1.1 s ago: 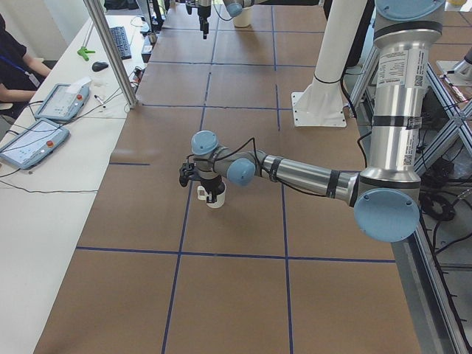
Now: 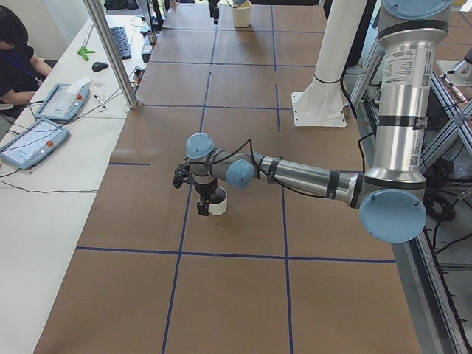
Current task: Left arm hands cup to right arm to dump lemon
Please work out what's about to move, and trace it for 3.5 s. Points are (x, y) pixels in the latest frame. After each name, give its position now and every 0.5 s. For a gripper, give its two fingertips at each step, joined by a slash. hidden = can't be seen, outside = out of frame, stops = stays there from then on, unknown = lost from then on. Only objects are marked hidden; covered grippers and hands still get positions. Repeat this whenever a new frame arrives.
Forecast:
robot's left gripper: (205, 216)/(211, 197) (200, 238)/(209, 215) (210, 248)/(217, 223) (219, 253)/(225, 228) (219, 251)/(225, 225) stops
robot's right gripper: (216, 23)/(213, 17) (227, 8)/(224, 2) (238, 6)/(236, 1) stops

